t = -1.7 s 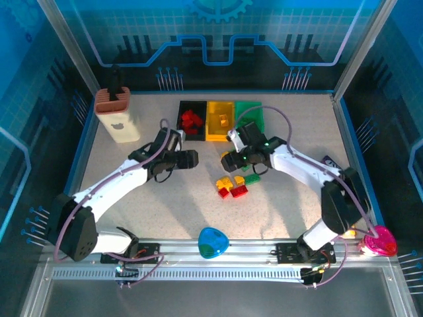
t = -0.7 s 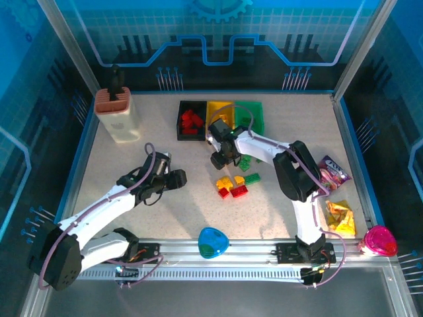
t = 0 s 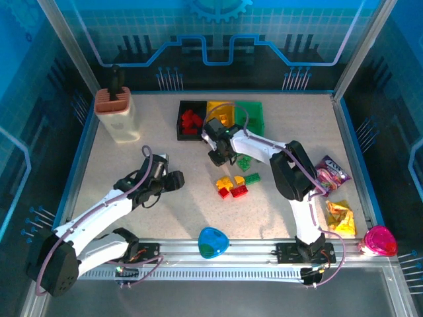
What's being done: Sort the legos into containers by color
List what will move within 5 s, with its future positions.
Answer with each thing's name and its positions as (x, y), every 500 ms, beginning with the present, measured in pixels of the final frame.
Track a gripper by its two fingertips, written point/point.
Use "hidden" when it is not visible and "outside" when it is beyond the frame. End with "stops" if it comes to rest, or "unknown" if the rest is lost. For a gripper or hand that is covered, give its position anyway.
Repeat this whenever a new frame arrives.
robot's left gripper: (168, 181)/(181, 178) (168, 185)/(180, 183) (173, 189)/(186, 188) (192, 183)/(206, 185) (211, 183)/(224, 187) (214, 183)/(226, 186) (215, 181)/(222, 184) (211, 174)/(217, 175) (208, 140)/(214, 141) (215, 119)/(220, 119) (212, 119)/(224, 119)
robot's right gripper: (218, 161)/(224, 157) (216, 119)/(222, 116) (213, 130)/(230, 122) (226, 137)/(245, 129) (242, 153)/(261, 149) (249, 157)/(268, 154) (251, 156)/(270, 154) (252, 161)/(271, 159) (253, 164)/(272, 161) stops

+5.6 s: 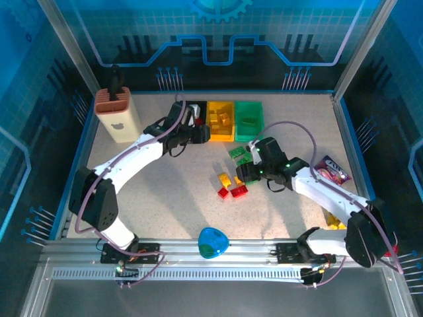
long yellow lego brick: (225, 180) (225, 180) (225, 180) (224, 180) hidden hidden hidden (221, 129) stops
robot's left gripper: (196, 133)/(207, 133) (182, 157)/(192, 157) (171, 175)/(181, 174) (168, 178)/(178, 177) (166, 181)/(176, 180) (164, 183)/(173, 181) (165, 188)/(174, 186) (176, 181)/(190, 182) (210, 171)/(223, 177) (228, 177)/(240, 184) (231, 178)/(242, 185)
robot's right gripper: (240, 172)/(256, 167) (226, 174)/(239, 168) (220, 181)/(232, 176) (221, 183)/(229, 179) (217, 170)/(222, 167) (218, 133)/(224, 130) (215, 118)/(230, 112) (224, 128)/(243, 122) (247, 143)/(267, 141) (257, 150)/(277, 150) (259, 158)/(278, 158)

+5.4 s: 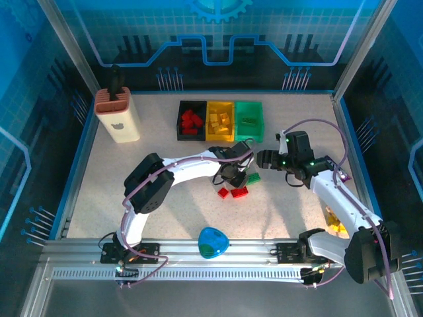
robot's left gripper: (235, 179)/(241, 183) (231, 176)/(236, 179) (215, 135)/(221, 136) (216, 110)/(226, 111) (208, 121)/(224, 123) (212, 161)/(226, 168) (219, 184)/(232, 194) (217, 189)/(229, 199) (220, 191)/(225, 196) (200, 161)/(206, 163) (183, 122)/(190, 121)
robot's right gripper: (260, 157)/(279, 158) (261, 160)/(279, 161) (260, 162)/(278, 163) (259, 164)/(277, 165) (260, 163)/(278, 164) (258, 164)/(276, 165) (258, 167)/(275, 168) stops

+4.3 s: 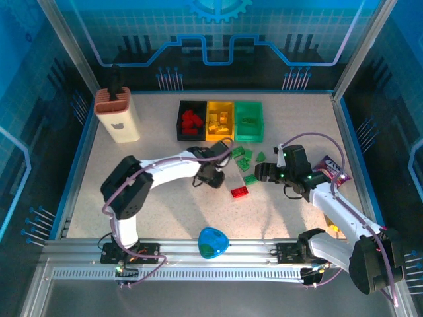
long red lego brick: (239, 192) (239, 192) (239, 192) (239, 192) (239, 192) hidden hidden hidden hidden (190, 126) (190, 127)
robot's left gripper: (211, 179)/(217, 182) (184, 137)/(191, 137) (181, 117)/(197, 115) (198, 131)/(215, 135) (231, 174)/(243, 187) (235, 185)/(245, 199) (236, 190)/(240, 195) (214, 163)/(218, 166) (186, 134)/(192, 134) (178, 120)/(194, 119) (171, 132)/(186, 131)
robot's right gripper: (258, 170)/(276, 171) (258, 170)/(276, 171) (259, 169)/(277, 170) (259, 169)/(277, 170) (263, 166)/(285, 169) (275, 166)/(297, 173) (275, 169)/(297, 175) (276, 169)/(297, 176) (270, 172)/(290, 178) (269, 172)/(289, 177) (260, 175)/(281, 178)

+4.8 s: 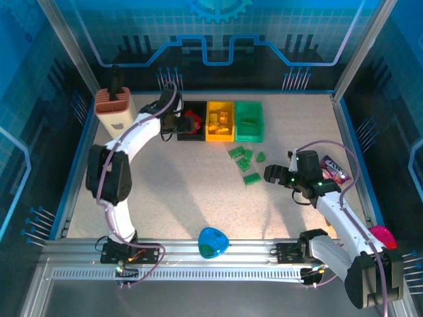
long green lego brick: (251, 179) (251, 179) (251, 179) (251, 179) (250, 178) hidden hidden (249, 123) hidden hidden (249, 124)
robot's left gripper: (174, 128)/(190, 127) (170, 150)/(186, 148) (172, 167)/(186, 166) (173, 175)/(187, 174) (173, 175)/(187, 174) (172, 176)/(185, 175) (171, 181)/(184, 181) (170, 184)/(184, 184) stops
robot's right gripper: (268, 172)/(287, 177) (250, 177)/(271, 176) (243, 179)/(263, 173) (242, 182)/(259, 176) (244, 182)/(257, 177) (241, 147)/(254, 143) (244, 129)/(256, 126) (241, 122)/(260, 119) (241, 143)/(259, 139) (235, 163)/(252, 158) (234, 166)/(249, 161)

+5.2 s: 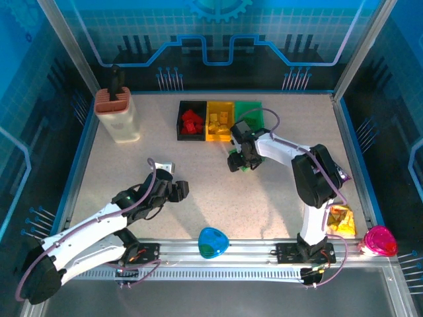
green lego brick: (243, 164) hidden hidden hidden (248, 130) (247, 130) (247, 130) (247, 130) (247, 130) (247, 130) hidden
robot's left gripper: (172, 185)/(185, 185) (172, 186)/(185, 186) (174, 185)/(187, 186) (177, 188)/(190, 190) (178, 188)/(191, 190) (203, 167)/(219, 172) (219, 155)/(232, 161) (222, 153)/(235, 160) (229, 152)/(239, 157) (233, 156)/(238, 159) (234, 148)/(239, 152)
robot's right gripper: (235, 168)/(249, 163) (238, 170)/(246, 168) (238, 156)/(245, 154) (248, 128)/(255, 127) (243, 130)/(260, 128) (253, 147)/(271, 146) (261, 158)/(280, 157) (262, 160)/(281, 160) (263, 162)/(282, 162) (262, 164)/(280, 164) (266, 168)/(283, 169)

